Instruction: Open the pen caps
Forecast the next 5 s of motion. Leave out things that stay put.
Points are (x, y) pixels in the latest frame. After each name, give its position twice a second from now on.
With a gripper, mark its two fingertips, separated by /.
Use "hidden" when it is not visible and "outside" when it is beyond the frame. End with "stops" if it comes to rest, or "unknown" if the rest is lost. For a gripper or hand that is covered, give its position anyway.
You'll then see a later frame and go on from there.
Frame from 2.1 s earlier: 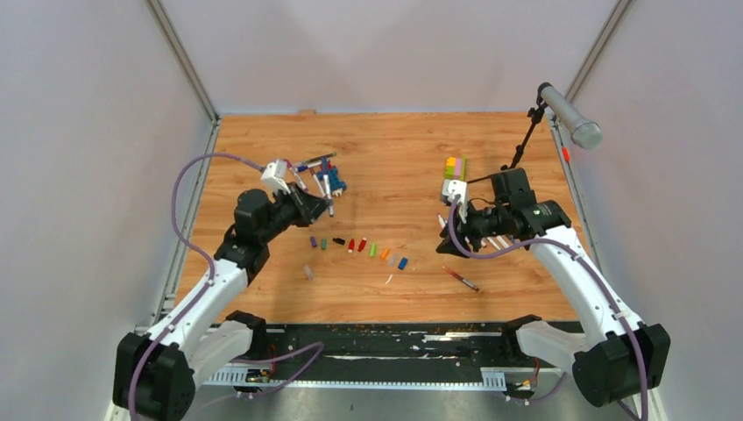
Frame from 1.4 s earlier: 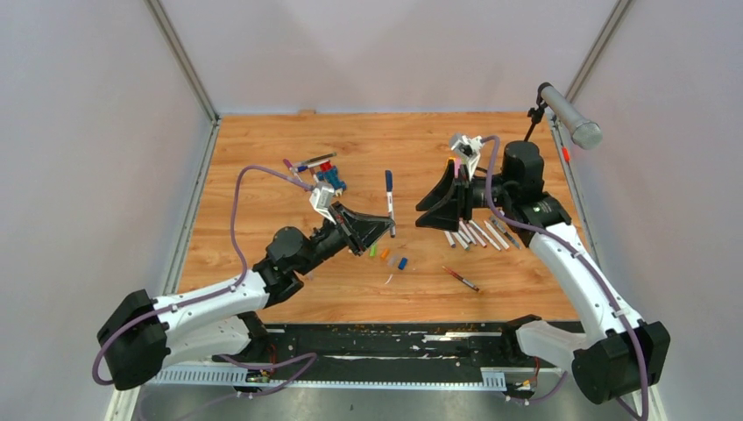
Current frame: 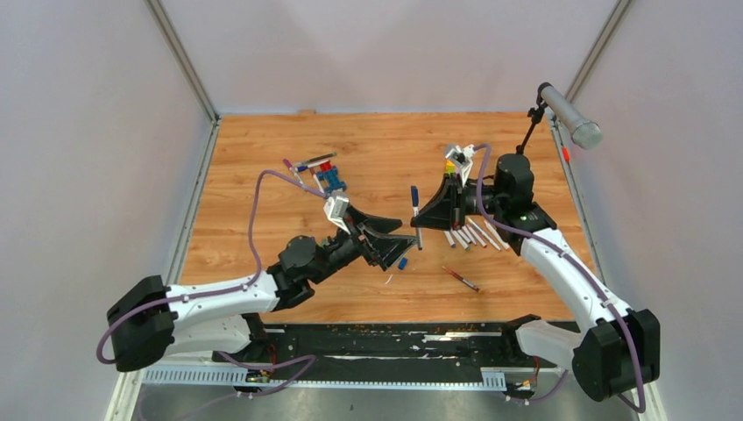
white pen with blue tip: (418, 221) (419, 237) (418, 243) (418, 247) (415, 259) (443, 244) (470, 258) (476, 275) (474, 279) stops
dark blue pen cap: (414, 197) (415, 213) (413, 220) (412, 220) (374, 132) (345, 208) (336, 257) (329, 269) stops
robot's left gripper: (402, 221)/(416, 236) (392, 208)/(406, 225) (418, 211)/(422, 221) (418, 208)/(418, 208) (373, 121)/(373, 121) (346, 197)/(346, 197) (338, 250)/(338, 250) (332, 262)/(332, 262) (328, 267)/(330, 266) (320, 269)/(329, 267) (303, 232)/(331, 229)
robot's right gripper: (411, 221)/(411, 220) (413, 240)/(412, 238) (411, 244)/(411, 242) (409, 244)/(409, 242) (408, 260)/(408, 258) (440, 244)/(441, 242) (463, 259)/(464, 257) (471, 277)/(473, 274) (471, 279)/(474, 273) (469, 278)/(473, 272) (467, 273)/(471, 267)

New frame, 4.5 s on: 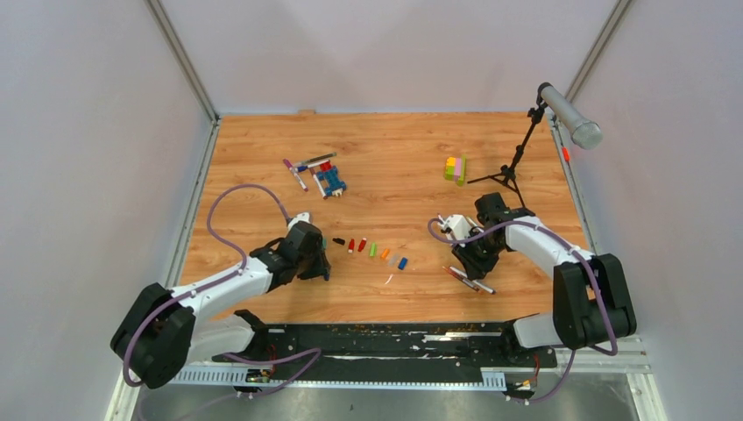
white pen with magenta tip: (297, 177) (297, 177) (297, 177) (297, 177) (295, 178) (285, 184) (283, 188) (323, 188) (370, 204) (392, 209) (414, 214)
magenta pen cap: (288, 164) (288, 164) hidden hidden hidden hidden hidden (317, 163) (366, 179) (389, 183) (412, 188)
robot's left gripper: (320, 269)/(329, 267) (304, 233)/(331, 230) (284, 192)/(313, 183) (293, 189)/(308, 184) (292, 180)/(302, 177) (292, 181)/(293, 180) (279, 182)/(280, 181) (329, 192)/(329, 192) (375, 210)/(376, 211) (405, 216)/(406, 217) (424, 220)/(424, 220)
robot's right gripper: (470, 278)/(473, 272) (467, 274)/(471, 267) (466, 272)/(470, 265) (465, 272)/(470, 265) (465, 272)/(469, 265) (464, 272)/(468, 265) (459, 262)/(463, 254) (440, 241)/(443, 224) (429, 246)/(427, 227) (424, 246)/(422, 235) (421, 241)/(420, 235)

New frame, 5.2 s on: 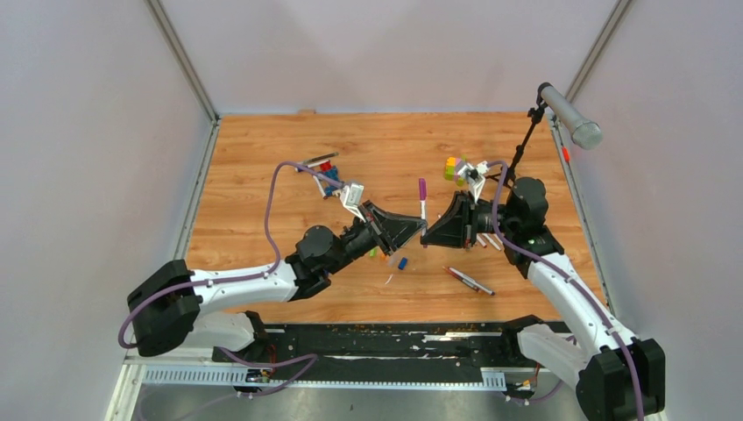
white pen with magenta tip: (424, 216) (423, 222) (423, 227) (423, 230) (421, 241) (418, 245) (415, 245) (412, 251) (429, 246) (455, 240) (461, 241)
magenta pen cap: (423, 190) (421, 195) (420, 201) (422, 208) (420, 218) (415, 221) (410, 222) (385, 200) (353, 193) (342, 242) (338, 277)
robot's left gripper: (425, 220)/(426, 221) (410, 210)/(424, 224) (415, 193)/(423, 208) (429, 200)/(429, 204) (428, 207)/(428, 207) (419, 213)/(419, 213) (414, 210)/(414, 210) (402, 209)/(402, 209) (353, 170)/(353, 170) (347, 242)/(347, 242) (340, 271)/(340, 271)
robot's right gripper: (420, 238)/(420, 237) (420, 240)/(420, 239) (421, 249)/(421, 247) (422, 251)/(421, 250) (422, 255)/(420, 248) (414, 245)/(412, 238) (410, 245)/(410, 244) (404, 246)/(404, 244) (416, 256)/(416, 255) (455, 239)/(456, 237) (458, 244)/(459, 243)

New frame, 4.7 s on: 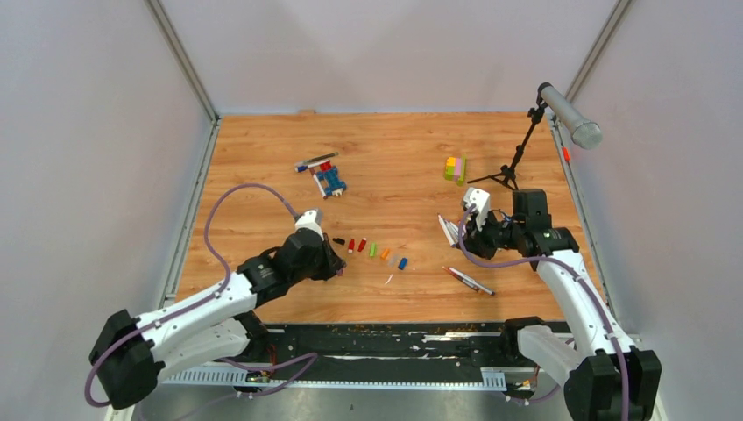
white pen with magenta tip: (461, 241) (461, 241) (461, 241) (462, 242) (487, 269) stops
robot's left gripper: (343, 263)/(343, 263) (338, 272)/(338, 272) (335, 274)/(340, 273) (331, 260)/(347, 259) (313, 248)/(342, 249) (310, 250)/(339, 251) (306, 238)/(336, 240) (295, 207)/(324, 199) (298, 194)/(320, 187) (307, 186)/(322, 182) (311, 184)/(322, 181)
robot's right gripper: (457, 244)/(458, 242) (458, 245)/(459, 243) (458, 246)/(459, 245) (462, 248)/(463, 246) (481, 270)/(482, 268) (484, 280)/(488, 274) (477, 250)/(481, 243) (457, 251)/(460, 244) stops

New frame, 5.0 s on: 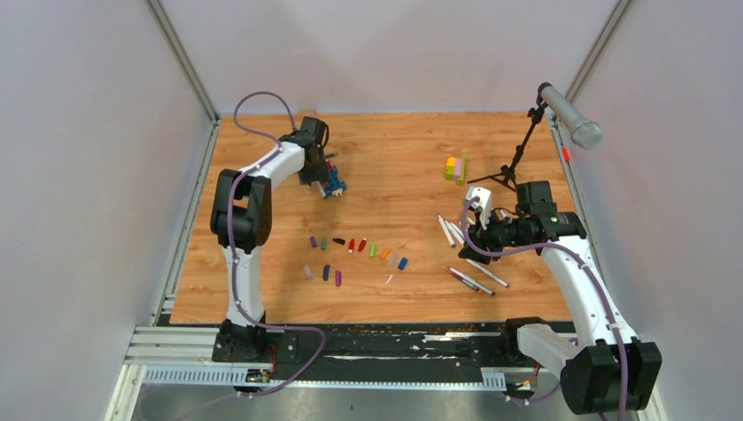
white marker with brown tip: (318, 185) (318, 186) (314, 187) (311, 187) (307, 193) (334, 205) (373, 211) (393, 217) (403, 220) (405, 228) (408, 235)
brown marker cap: hidden hidden hidden hidden hidden (332, 181) (370, 184) (388, 189) (397, 194) (399, 202) (402, 211)
robot's left gripper: (311, 184)/(322, 181) (312, 187)/(321, 185) (311, 188)/(317, 187) (313, 187)/(313, 187) (304, 189)/(304, 189) (333, 205)/(333, 205) (374, 208)/(374, 208) (398, 216)/(398, 216) (406, 216)/(406, 216) (397, 210)/(408, 219) (380, 200)/(390, 212)
robot's right gripper: (459, 254)/(463, 246) (459, 254)/(463, 246) (459, 254)/(463, 246) (459, 254)/(463, 246) (459, 254)/(463, 245) (452, 254)/(455, 244) (423, 252)/(422, 235) (408, 234)/(406, 223) (402, 236)/(401, 231) (401, 234)/(401, 233) (407, 252)/(406, 249)

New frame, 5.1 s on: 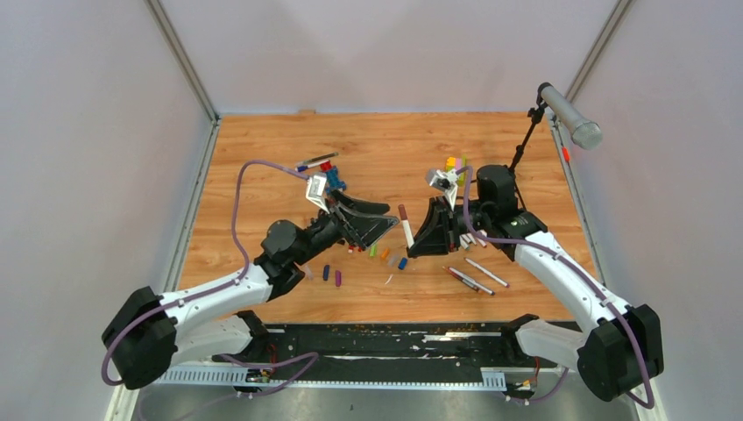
white marker with brown tip: (409, 237) (408, 239) (407, 240) (407, 237) (402, 231) (413, 246) (453, 245) (481, 249) (490, 259) (498, 267) (499, 269)
brown marker cap: (403, 213) (403, 215) (403, 216) (402, 214) (388, 179) (349, 155) (345, 218) (346, 248) (347, 251) (347, 255) (350, 267)
robot's left gripper: (389, 206)/(397, 217) (404, 204)/(406, 212) (407, 207)/(407, 210) (409, 209)/(409, 209) (397, 171)/(397, 171) (347, 133)/(347, 133) (346, 233)/(346, 233) (347, 247)/(347, 247) (347, 250)/(347, 250) (347, 251)/(347, 251) (349, 262)/(349, 262)
robot's right gripper: (407, 252)/(406, 250) (406, 253)/(405, 250) (406, 254)/(405, 252) (405, 254)/(404, 252) (398, 246)/(397, 243) (406, 267)/(405, 264) (449, 255)/(450, 252) (501, 265)/(502, 262) (509, 274)/(511, 271) (509, 279)/(512, 274) (508, 266)/(513, 259)

